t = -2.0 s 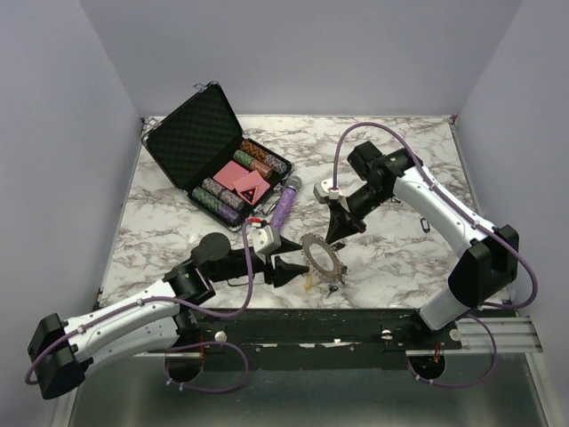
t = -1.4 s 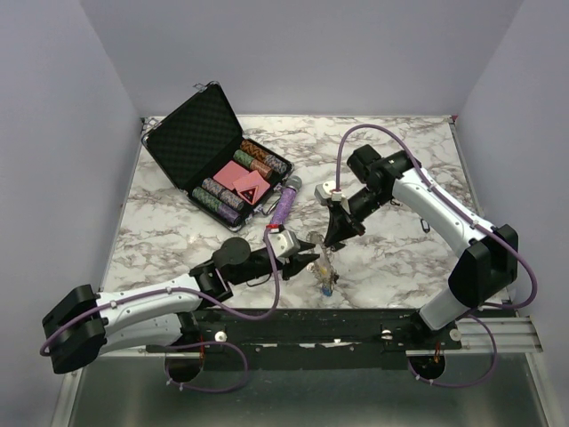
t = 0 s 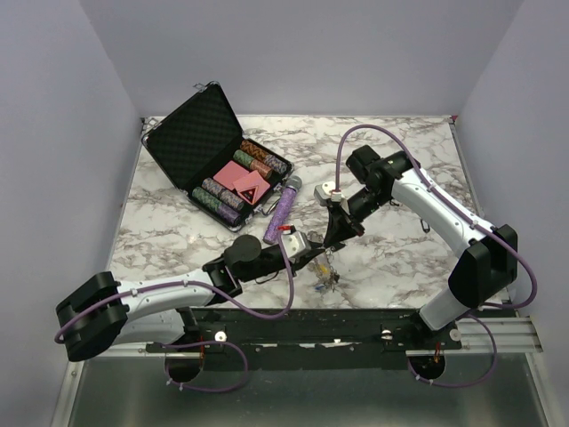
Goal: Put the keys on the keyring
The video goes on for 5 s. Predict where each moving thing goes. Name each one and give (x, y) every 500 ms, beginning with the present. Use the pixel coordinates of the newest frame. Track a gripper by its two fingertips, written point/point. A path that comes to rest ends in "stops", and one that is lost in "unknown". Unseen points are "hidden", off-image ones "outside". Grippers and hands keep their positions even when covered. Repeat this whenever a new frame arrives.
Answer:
large metal keyring with keys: (322, 261) (318, 262) (313, 263) (310, 262) (308, 262) (310, 265) stops
robot's left gripper: (324, 246)/(325, 249) (324, 248)/(324, 248) (312, 253)/(312, 253) (313, 253)/(313, 253) (312, 253)/(312, 253) (312, 254)/(312, 254) (312, 258)/(312, 258) (313, 259)/(313, 259) (312, 255)/(312, 255) stops
robot's right gripper: (324, 246)/(324, 246) (324, 247)/(323, 246) (330, 262)/(323, 249) (328, 265)/(319, 252) (326, 274)/(316, 260) (325, 265)/(315, 250) (323, 259)/(317, 248) (318, 259)/(313, 251) (314, 259)/(312, 255) stops

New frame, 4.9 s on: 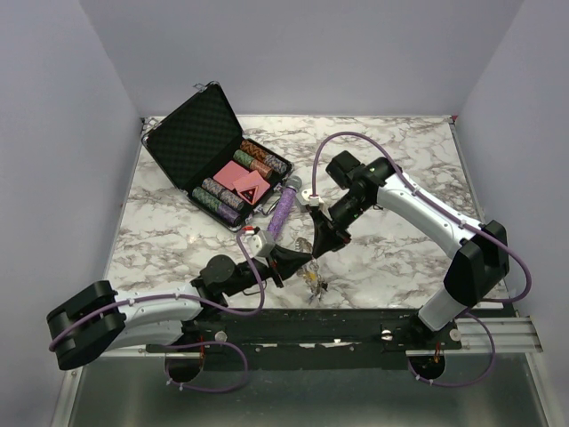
large metal keyring with keys: (309, 268) (309, 268) (309, 268) (309, 268) (300, 266) (299, 269) (291, 268) (287, 269) stops
robot's left gripper: (312, 254)/(312, 254) (312, 254)/(312, 254) (311, 253)/(312, 254) (311, 252)/(311, 252) (302, 254)/(302, 254) (299, 257)/(299, 257) (291, 255)/(291, 255) (286, 259)/(286, 259) stops
robot's right gripper: (313, 256)/(313, 256) (312, 255)/(312, 255) (312, 255)/(312, 255) (312, 255)/(312, 255) (319, 256)/(312, 246) (347, 240)/(342, 223) (373, 213)/(378, 200) (403, 208)/(415, 198) (421, 224)/(427, 211) (429, 226)/(433, 213) (429, 218)/(431, 207)

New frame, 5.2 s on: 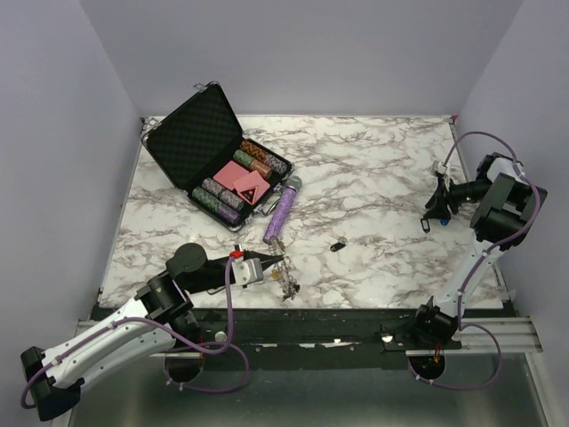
key with black tag: (425, 225) (425, 225) (425, 225) (425, 225) (424, 225) (423, 226) (420, 220) (413, 216) (399, 238) (399, 243) (398, 244)
robot's right gripper: (424, 217)/(426, 208) (423, 218)/(425, 211) (422, 218)/(423, 213) (422, 218)/(422, 214) (421, 219)/(422, 216) (421, 219)/(421, 219) (421, 218)/(421, 218) (412, 201)/(412, 201) (400, 231)/(400, 231) stops

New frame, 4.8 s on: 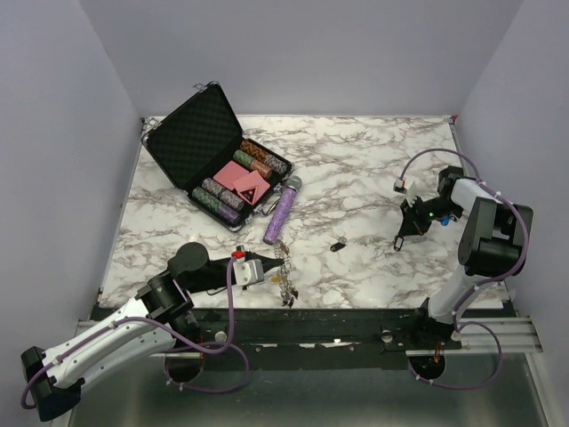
key with black tag: (398, 243) (397, 245) (397, 246) (397, 246) (397, 246) (395, 238) (389, 210) (363, 222) (344, 235) (342, 239) (342, 239)
robot's right gripper: (400, 234)/(400, 234) (399, 236)/(399, 236) (398, 238)/(399, 237) (399, 237)/(399, 237) (398, 238)/(398, 238) (396, 229)/(396, 229) (390, 205)/(390, 205) (364, 213)/(364, 213) (346, 228)/(346, 228) (344, 233)/(344, 233) (344, 233)/(344, 233)

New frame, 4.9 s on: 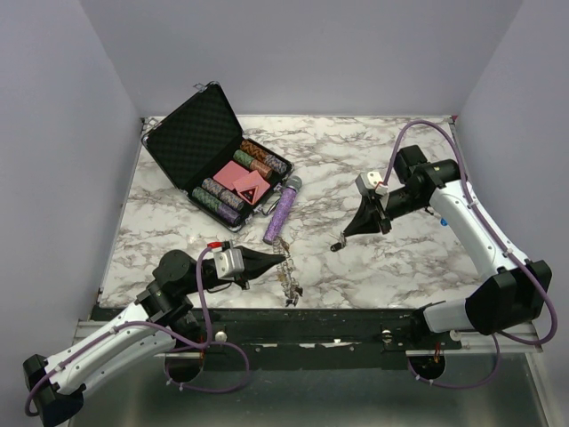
large metal keyring with keys: (286, 270) (287, 270) (287, 269) (288, 268) (285, 267) (284, 265) (286, 262) stops
key with black tag: (342, 239) (342, 239) (342, 239) (342, 237) (342, 232) (341, 230) (332, 245) (327, 255) (325, 259) (322, 257) (321, 254)
robot's left gripper: (286, 257)/(286, 257) (286, 256)/(286, 256) (285, 254)/(285, 254) (285, 253)/(285, 253) (283, 252)/(283, 252) (282, 251)/(282, 251) (285, 246)/(285, 246) stops
robot's right gripper: (344, 233)/(344, 233) (343, 234)/(343, 234) (343, 234)/(343, 234) (343, 231)/(343, 231) (343, 224)/(343, 224) (343, 223)/(343, 223) (333, 239)/(333, 239) (328, 251)/(328, 251) (325, 252)/(325, 252) (322, 250)/(322, 250) (322, 248)/(322, 248)

